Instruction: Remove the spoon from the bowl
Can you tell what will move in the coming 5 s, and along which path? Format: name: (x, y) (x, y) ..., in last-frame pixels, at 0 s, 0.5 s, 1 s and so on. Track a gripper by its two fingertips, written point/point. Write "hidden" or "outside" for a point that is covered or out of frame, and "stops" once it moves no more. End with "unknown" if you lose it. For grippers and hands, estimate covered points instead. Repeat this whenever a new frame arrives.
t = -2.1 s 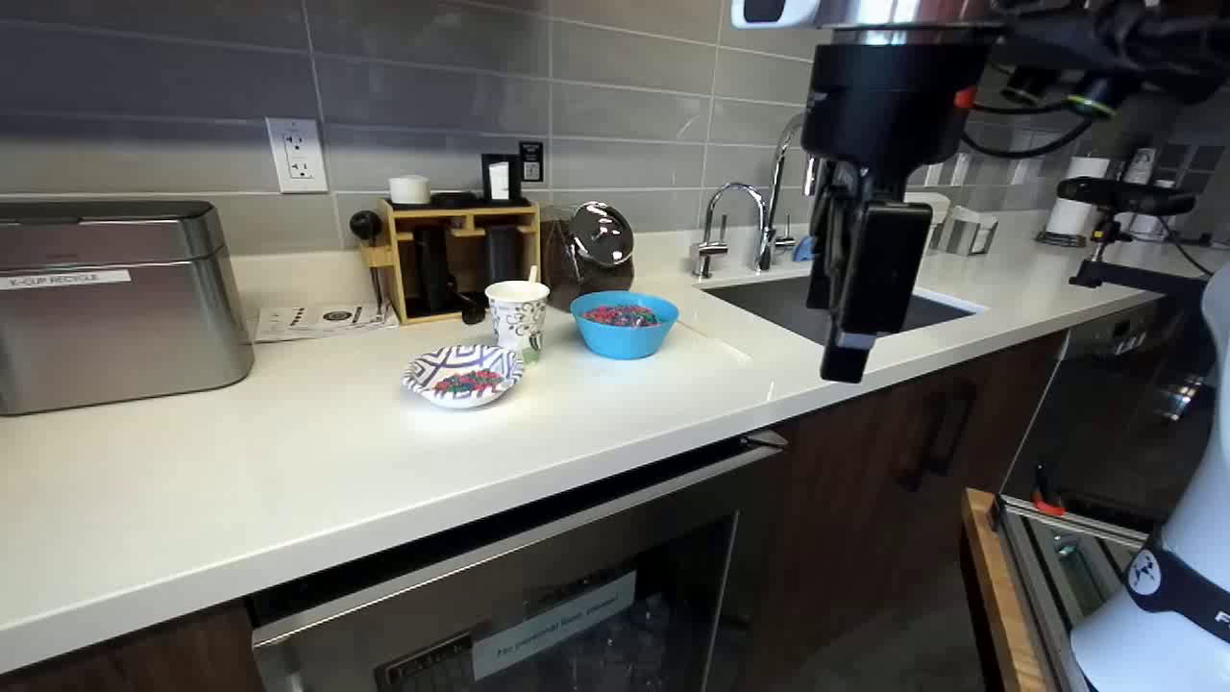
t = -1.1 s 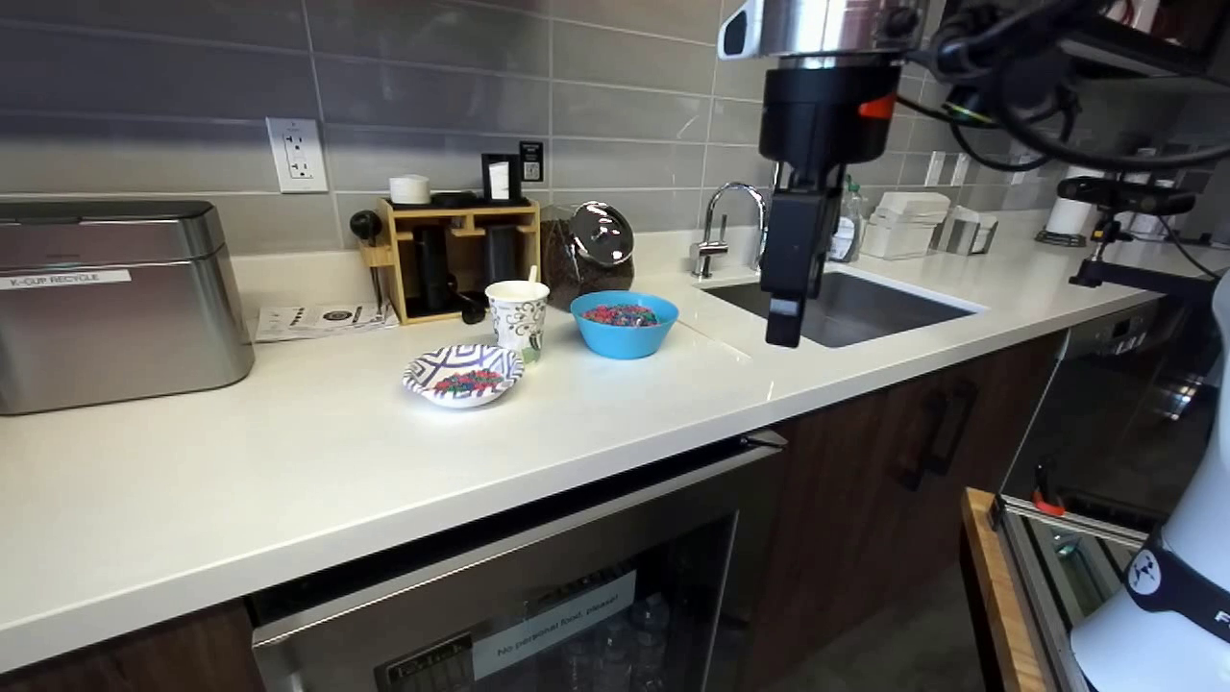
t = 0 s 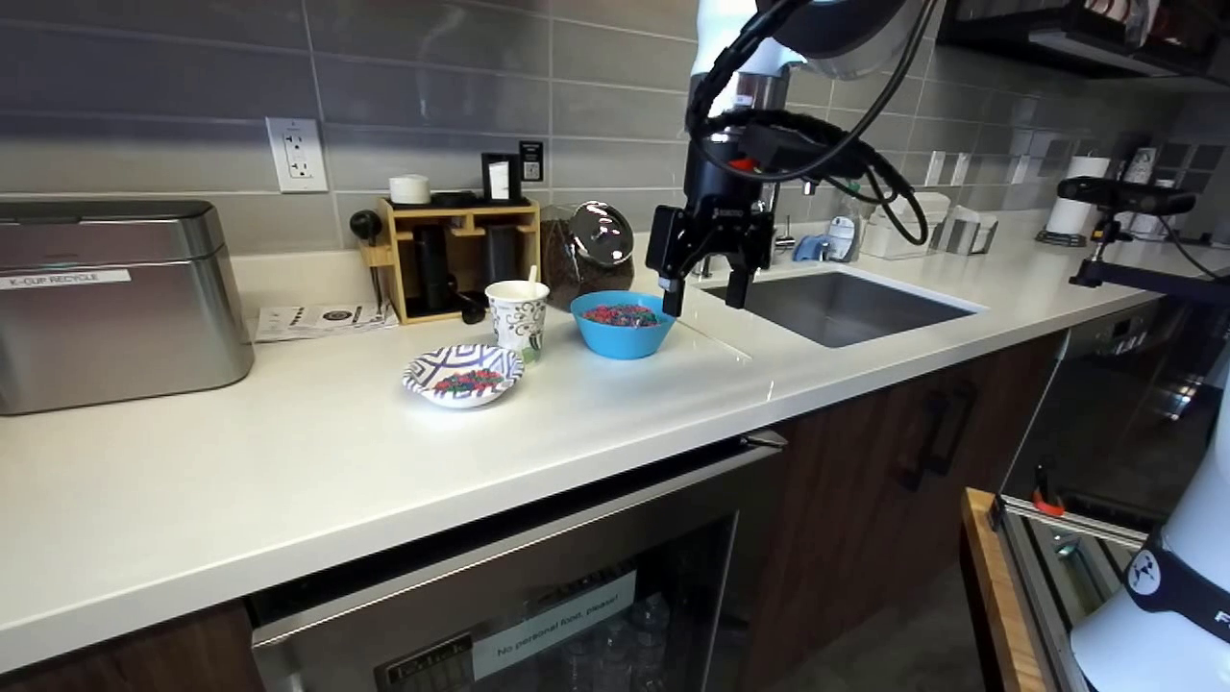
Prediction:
metal spoon: (636, 319) (636, 319) (636, 319) (636, 319) (636, 320) (636, 321) (632, 319) (632, 319) (630, 311) (641, 301) (654, 283)
gripper: (732, 307)/(675, 316) (720, 298)/(655, 291) (691, 308)/(629, 291) (674, 330)/(616, 314) (656, 332)/(620, 322) (646, 331)/(629, 326) (636, 323)/(634, 323) (636, 322)/(634, 321) (635, 311)/(633, 311) (648, 297)/(646, 297) (662, 293)/(659, 293)

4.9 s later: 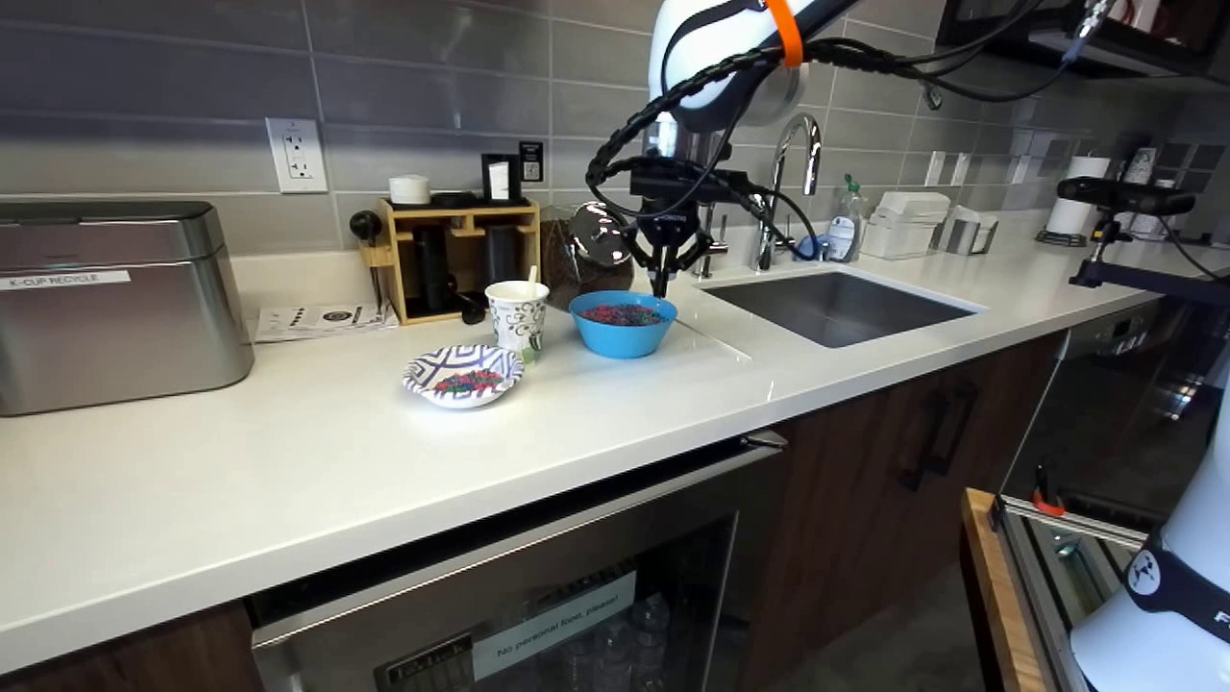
metal spoon: (655, 284) (648, 275) (667, 271) (688, 267) (704, 264) (708, 266) (708, 272) (700, 289) (695, 307) (690, 319) (687, 327)
gripper: (661, 295)/(659, 295) (653, 281)/(650, 280) (660, 261)/(658, 260) (703, 268)/(701, 267) (717, 272)/(716, 270) (720, 276)/(719, 275) (718, 273)/(716, 272) (708, 294)/(707, 292) (705, 311)/(704, 310) (699, 324)/(698, 323) (697, 331)/(695, 328)

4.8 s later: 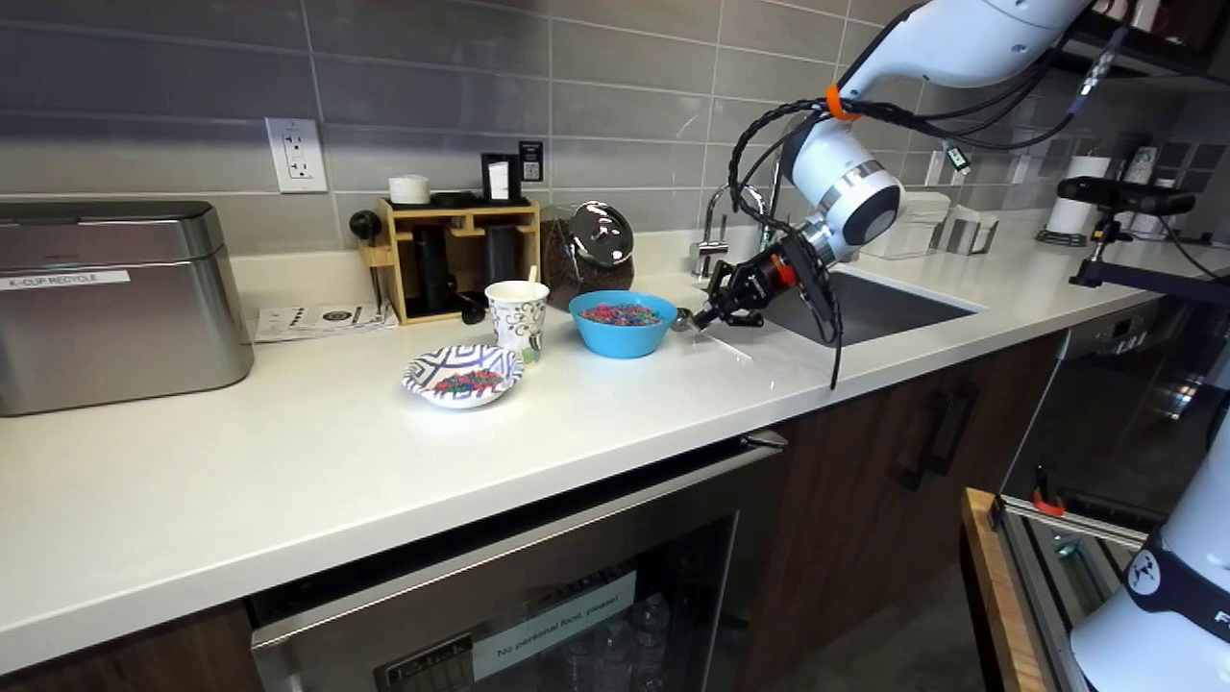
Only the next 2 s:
gripper: (696, 327)/(695, 326) (701, 338)/(693, 327) (709, 335)/(697, 319) (749, 260)/(717, 233) (770, 210)/(736, 191)

